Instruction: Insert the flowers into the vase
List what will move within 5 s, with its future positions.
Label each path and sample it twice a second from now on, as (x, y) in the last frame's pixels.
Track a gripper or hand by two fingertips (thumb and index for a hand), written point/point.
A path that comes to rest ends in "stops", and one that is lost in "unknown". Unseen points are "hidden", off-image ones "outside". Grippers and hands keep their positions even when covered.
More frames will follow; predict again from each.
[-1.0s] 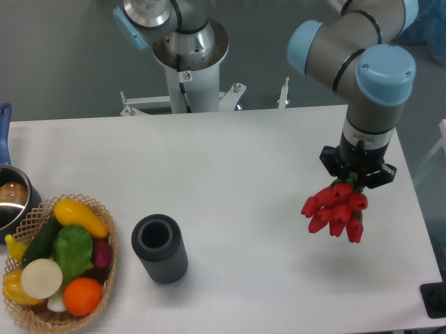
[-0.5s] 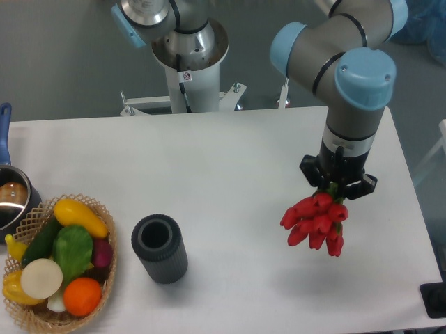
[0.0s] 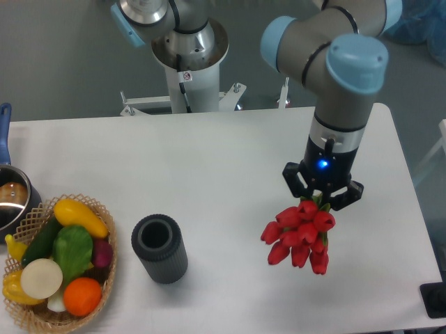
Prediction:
red tulip bouquet: (300, 234) (264, 245) (233, 245) (216, 225) (189, 193) (161, 183) (157, 196) (153, 209) (155, 219) (148, 230) (137, 234)
gripper: (313, 215)/(313, 215) (286, 240)/(286, 240) (236, 242)/(236, 242) (230, 232)/(230, 232) (195, 200)/(195, 200) (152, 188)/(152, 188) (150, 203)/(149, 202) (158, 217)/(156, 215) (160, 224)/(156, 220) (161, 235)/(156, 228) (149, 240)/(138, 226)

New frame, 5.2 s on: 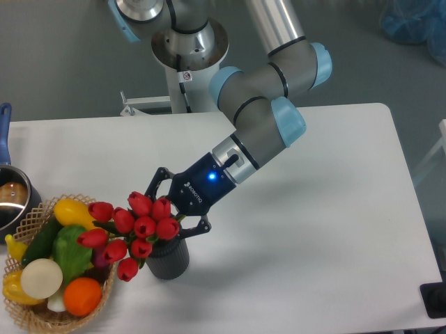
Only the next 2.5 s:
red tulip bouquet: (133, 234) (137, 232) (143, 225) (147, 224) stops
human hand: outside outside outside outside (148, 289)/(196, 270) (145, 266)/(200, 248)
gripper: (150, 241)/(136, 224) (161, 246)/(133, 210) (176, 242)/(144, 205) (192, 236)/(158, 202) (231, 219)/(193, 194) (317, 189)/(273, 176)

